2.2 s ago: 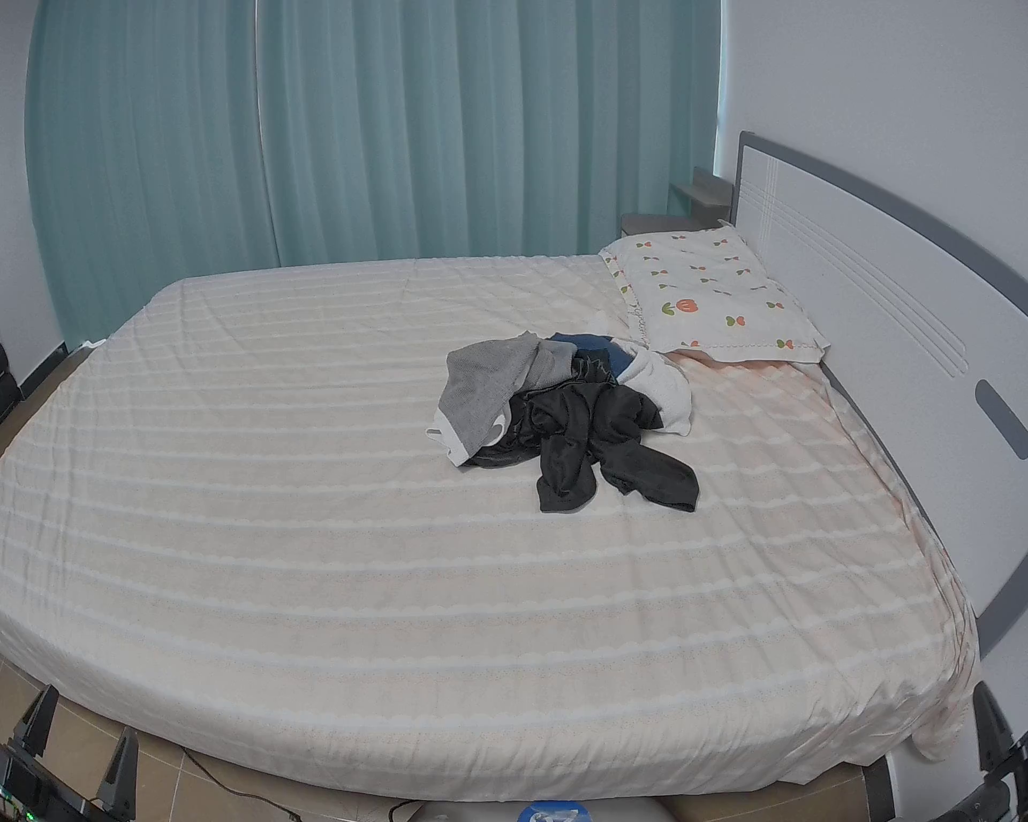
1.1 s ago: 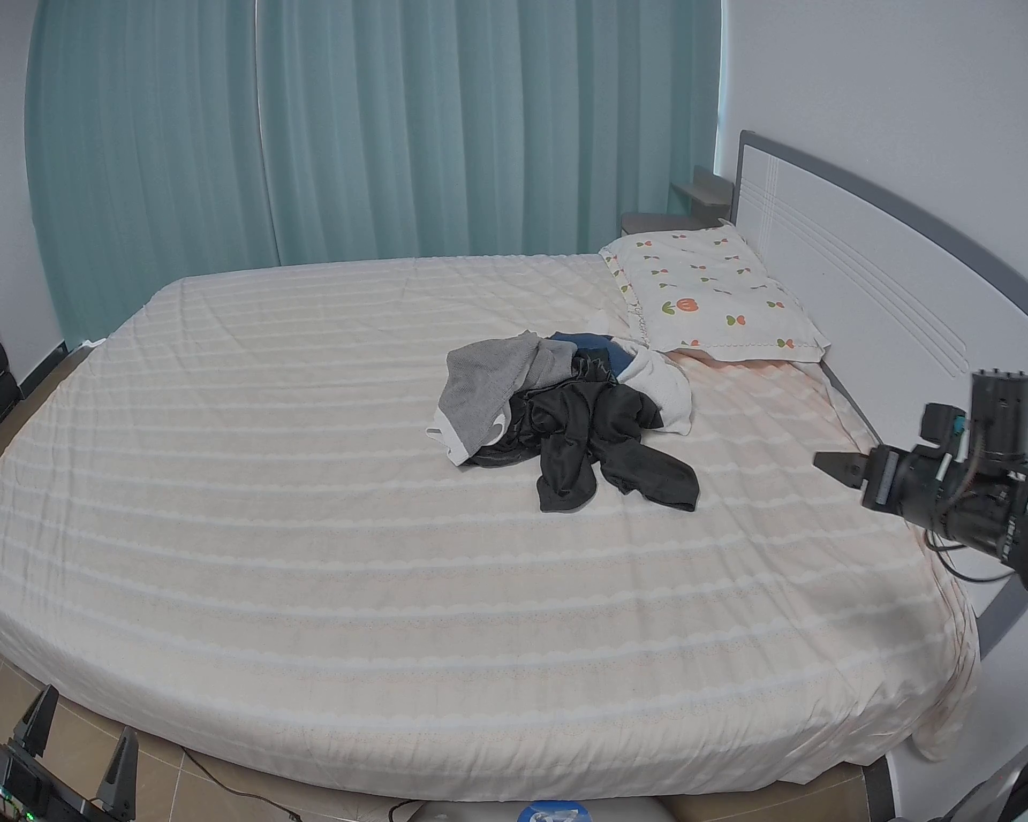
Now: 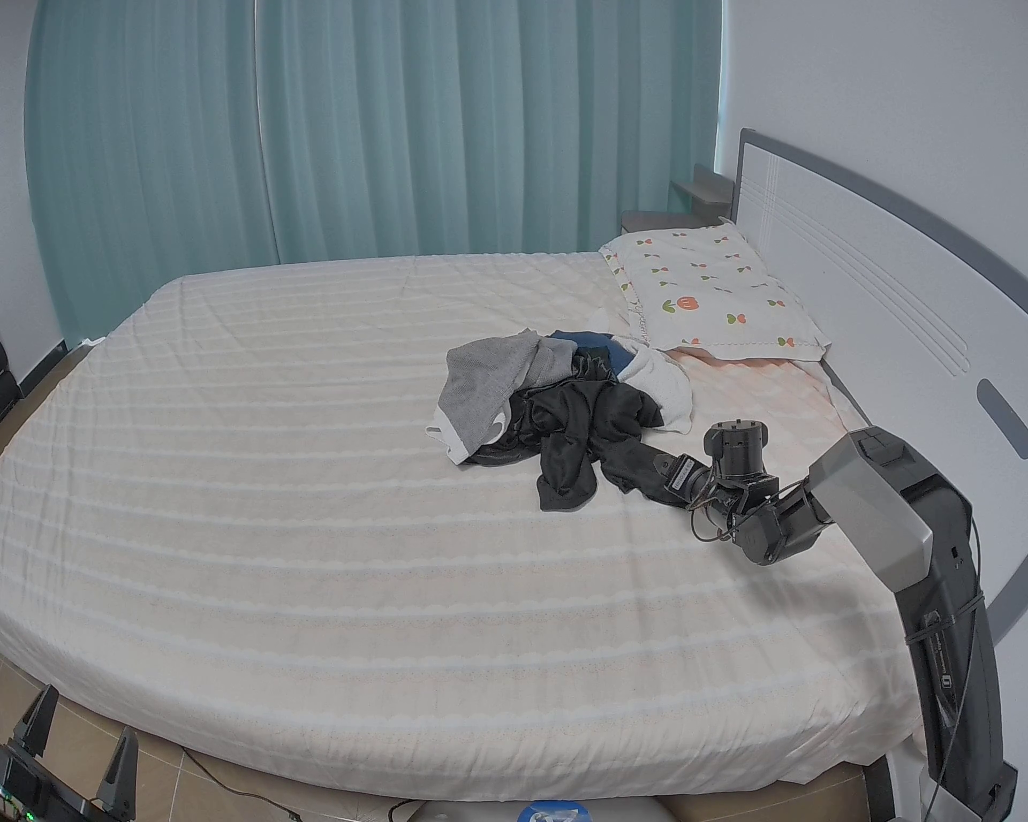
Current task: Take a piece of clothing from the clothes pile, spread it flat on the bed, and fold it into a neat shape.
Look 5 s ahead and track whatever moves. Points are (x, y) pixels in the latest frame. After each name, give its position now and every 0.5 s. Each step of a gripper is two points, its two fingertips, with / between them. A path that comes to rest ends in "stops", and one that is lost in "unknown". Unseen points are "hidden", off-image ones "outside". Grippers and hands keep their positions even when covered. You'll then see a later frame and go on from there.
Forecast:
black T-shirt: (599, 440) (599, 440) (598, 442) (600, 452) (617, 485) (620, 510) (622, 536) (626, 545) (630, 545) (631, 543) (652, 534)
robot's left gripper: (54, 687)/(128, 729) (54, 688)/(128, 729) (54, 688)/(128, 729) (54, 687)/(128, 729) (54, 687)/(129, 730) (20, 639)/(81, 679) (152, 633)/(228, 691) (338, 610)/(425, 649) (459, 596)/(551, 619) (521, 565)/(611, 583) (534, 535)/(622, 536)
robot's right gripper: (663, 455)/(712, 485) (659, 465)/(704, 496) (677, 475)/(680, 477) (689, 508)/(692, 510) (729, 533)/(731, 535) (779, 518)/(779, 519) (723, 484)/(724, 486) (641, 481)/(644, 483) (646, 448)/(649, 451) (672, 423)/(675, 426) (730, 332)/(732, 336)

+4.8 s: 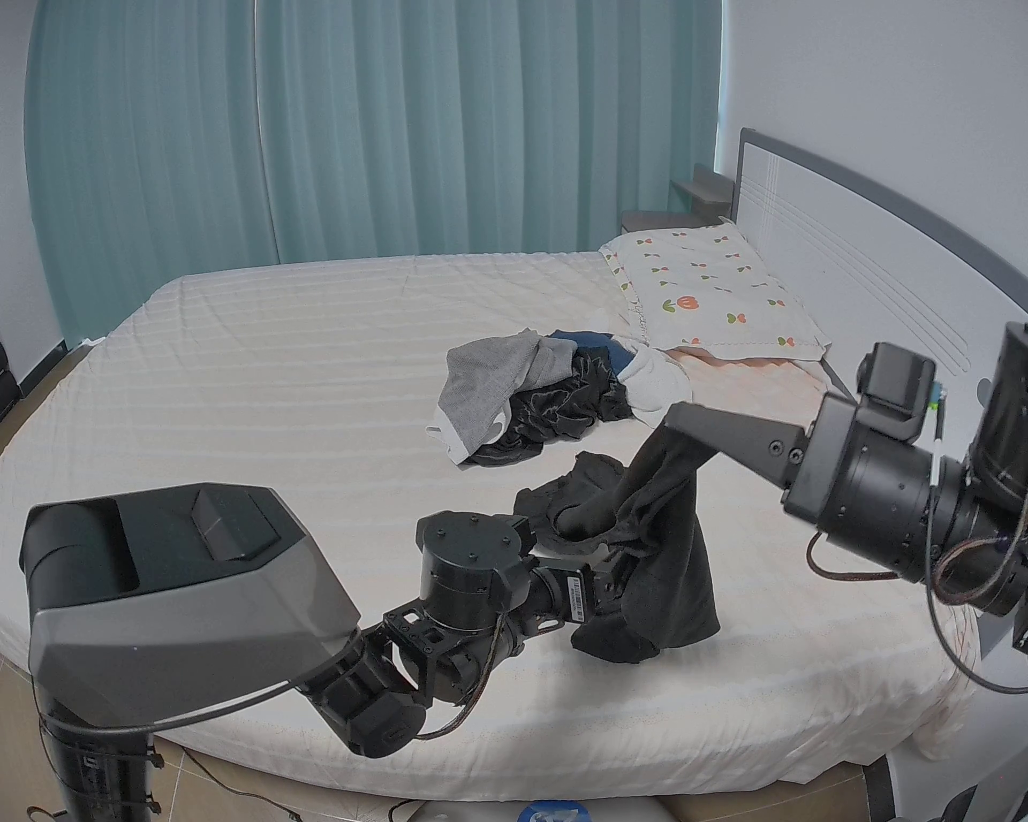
black T-shirt: (631, 543) (683, 520) (698, 520) (679, 509) (646, 566) (621, 572) (608, 587) (601, 608) (593, 598) stops
robot's left gripper: (532, 538)/(622, 545) (532, 545)/(614, 535) (539, 577)/(611, 561) (568, 580)/(571, 579) (522, 539)/(526, 537) (455, 465)/(459, 463) (415, 496)/(419, 494) (409, 538)/(413, 536) (416, 542)/(420, 540) (411, 542)/(415, 541) (386, 533)/(390, 531)
robot's right gripper: (682, 400)/(685, 403) (810, 249)/(809, 255) (810, 243)/(810, 248) (775, 217)/(776, 222) (735, 332)/(738, 336) (726, 361)/(729, 364) (753, 406)/(756, 409) (738, 459)/(740, 462) (727, 477)/(730, 480) (722, 481)/(725, 484) (731, 471)/(734, 474)

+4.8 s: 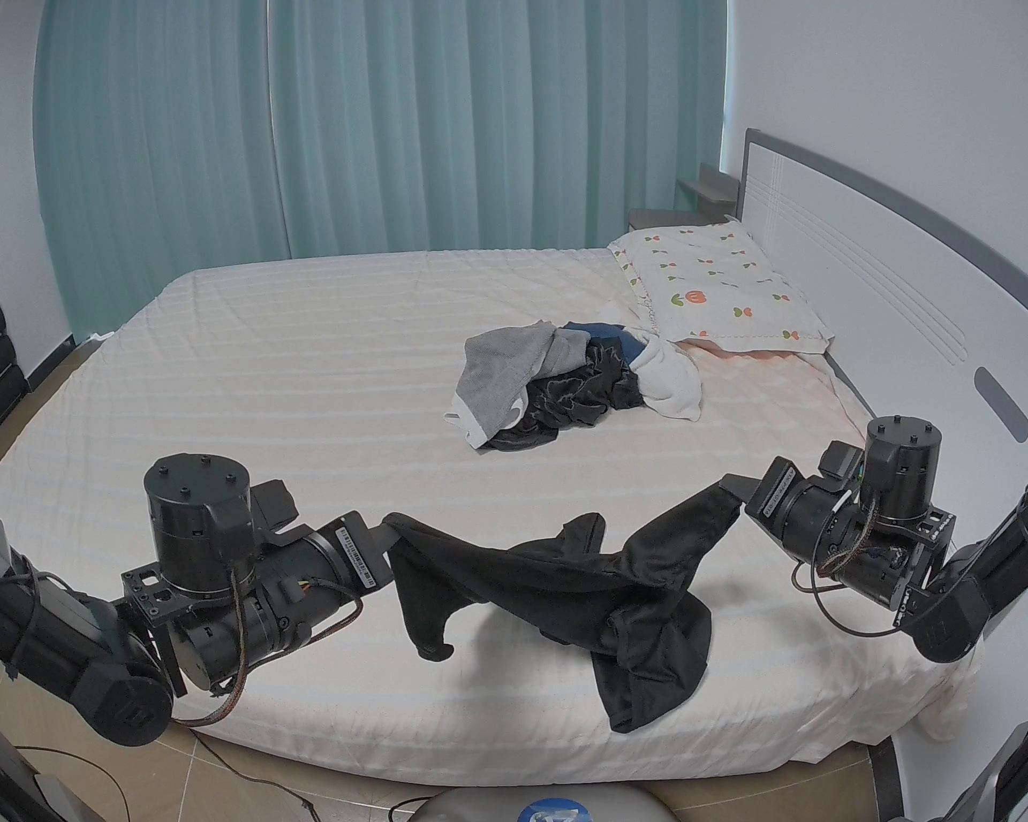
black T-shirt: (588, 596) (582, 593) (577, 591) (574, 586) (577, 578) (575, 585) (570, 603) (559, 572) (547, 528) (535, 485) (532, 504)
robot's left gripper: (395, 528)/(399, 526) (376, 522)/(380, 520) (367, 516)/(372, 514) (355, 503)/(359, 500) (338, 494)/(342, 492) (326, 511)/(330, 509) (316, 568)/(320, 566) (286, 499)/(290, 496) (278, 369)/(282, 364) (342, 365)/(345, 361) (382, 361)/(384, 358)
robot's right gripper: (728, 475)/(731, 478) (734, 456)/(737, 459) (736, 435)/(739, 438) (733, 416)/(736, 420) (731, 401)/(733, 405) (725, 400)/(728, 403) (729, 438)/(733, 441) (811, 258)/(813, 263) (823, 132)/(826, 137) (762, 196)/(765, 200) (740, 258)/(743, 261)

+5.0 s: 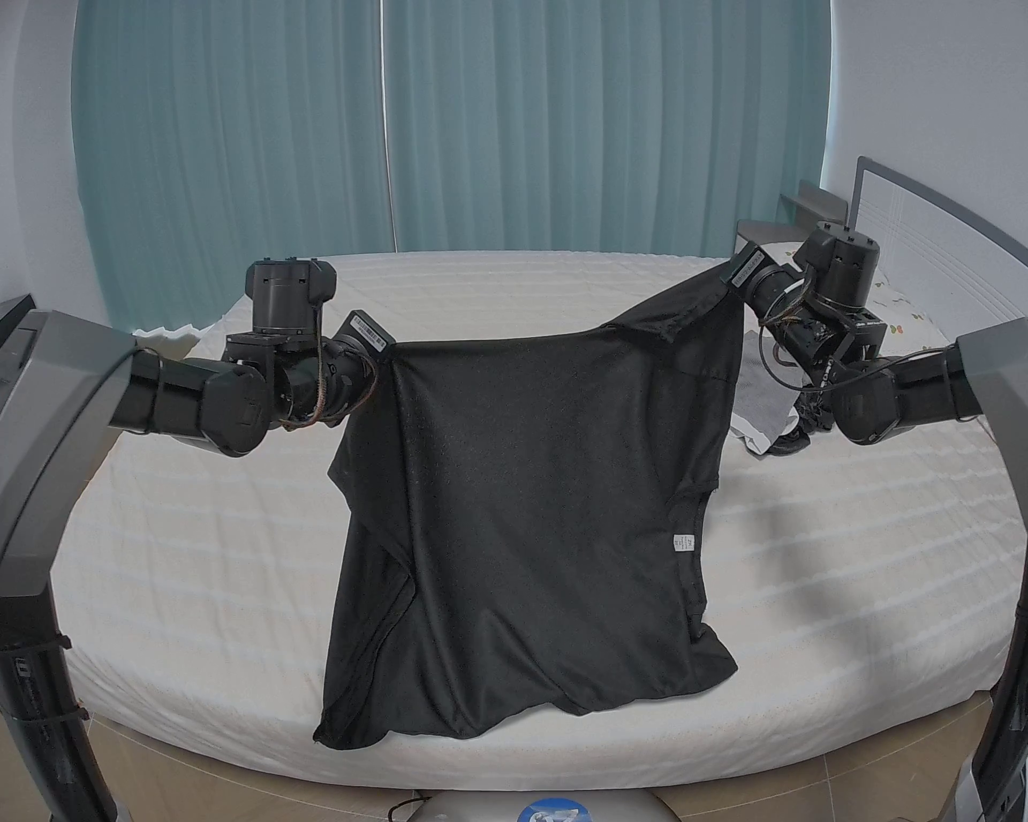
black T-shirt: (532, 504) (520, 563) (519, 589) (519, 592) (519, 592) (523, 589) (535, 580) stops
robot's left gripper: (382, 361)/(384, 358) (387, 418)/(405, 395) (346, 462)/(390, 414) (334, 474)/(384, 427) (324, 548)/(373, 497) (320, 598)/(358, 538) (320, 610)/(358, 550) (322, 615)/(361, 558) (345, 595)/(395, 546) (362, 541)/(414, 500) (355, 540)/(406, 503)
robot's right gripper: (740, 258)/(743, 261) (689, 313)/(721, 338) (674, 412)/(725, 443) (680, 504)/(731, 532) (663, 504)/(709, 536) (681, 467)/(684, 470) (717, 426)/(721, 430) (706, 462)/(747, 496) (726, 515)/(766, 557) (736, 522)/(768, 572) (734, 529)/(766, 579)

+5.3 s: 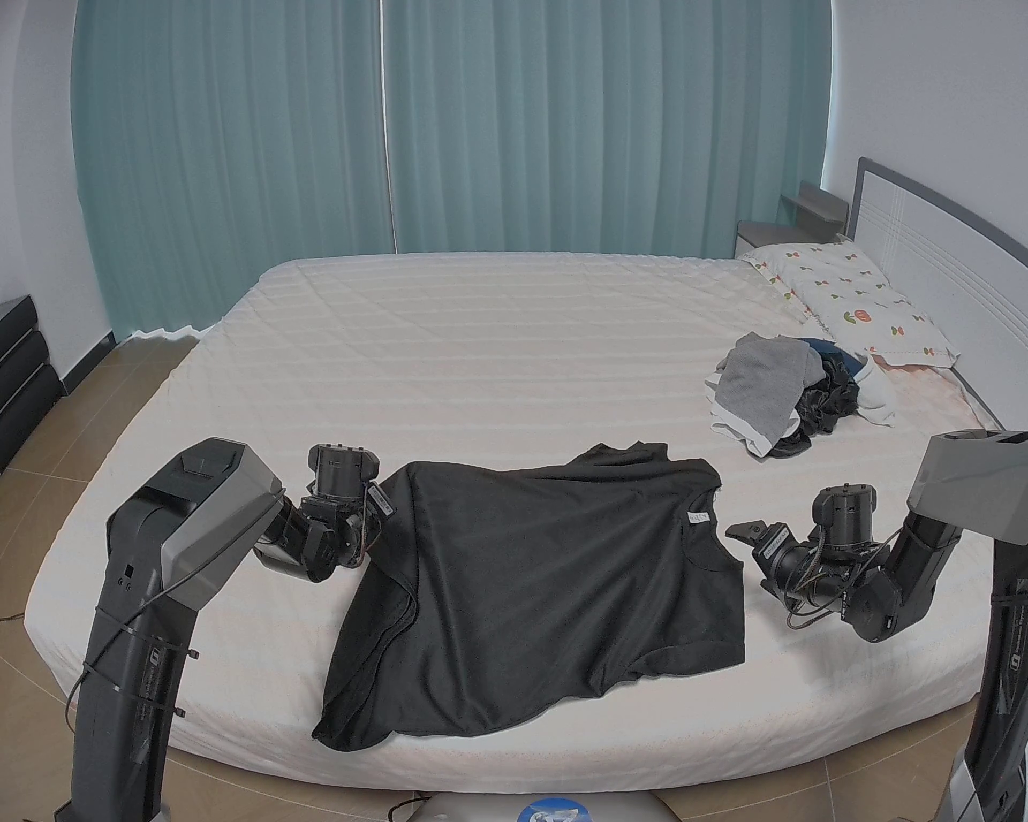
black T-shirt: (535, 583) (535, 583) (535, 583) (535, 583) (530, 582) (523, 578) (517, 573) stops
robot's left gripper: (360, 513)/(372, 504) (339, 454)/(341, 452) (338, 525)/(382, 485) (352, 538)/(399, 499) (368, 503)/(371, 500) (329, 430)/(331, 428) (313, 431)/(328, 414) (300, 476)/(340, 433) (293, 555)/(337, 511) (285, 612)/(325, 561) (285, 633)/(325, 581)
robot's right gripper: (732, 527)/(765, 577) (731, 528)/(763, 577) (731, 533)/(764, 582) (730, 535)/(763, 583) (728, 536)/(760, 584) (728, 537)/(761, 585) (723, 541)/(756, 589) (724, 546)/(758, 593) (722, 558)/(758, 602) (718, 567)/(755, 610) (727, 572)/(730, 575)

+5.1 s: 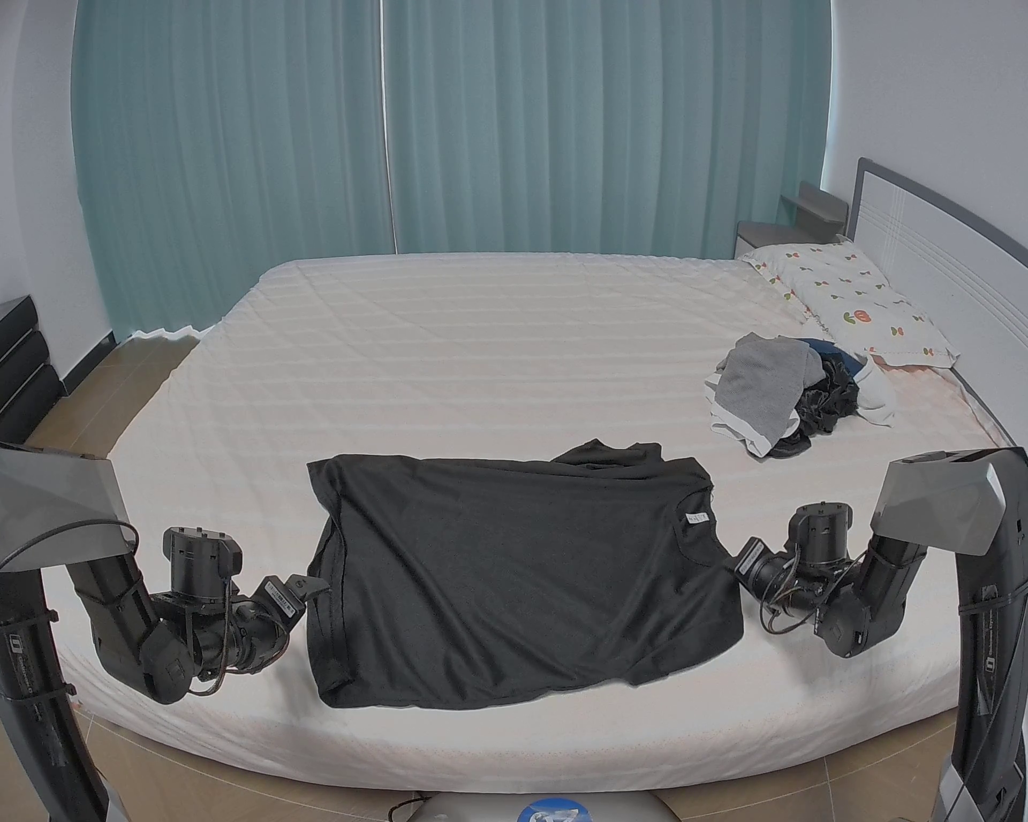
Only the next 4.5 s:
black T-shirt: (516, 573) (508, 565) (508, 565) (508, 565) (503, 562) (501, 558) stops
robot's left gripper: (285, 637)/(325, 585) (303, 656)/(348, 609) (299, 671)/(350, 630) (320, 677)/(376, 645) (293, 666)/(296, 664) (277, 656)/(281, 654) (275, 628)/(278, 626) (278, 617)/(280, 614) (282, 623)/(284, 620) (284, 625)/(286, 622)
robot's right gripper: (729, 558)/(732, 560) (731, 495)/(752, 529) (738, 513)/(766, 558) (736, 529)/(765, 573) (726, 554)/(762, 590) (709, 567)/(748, 601) (709, 576)/(712, 579) (711, 526)/(714, 529) (705, 533)/(743, 568) (694, 552)/(724, 575)

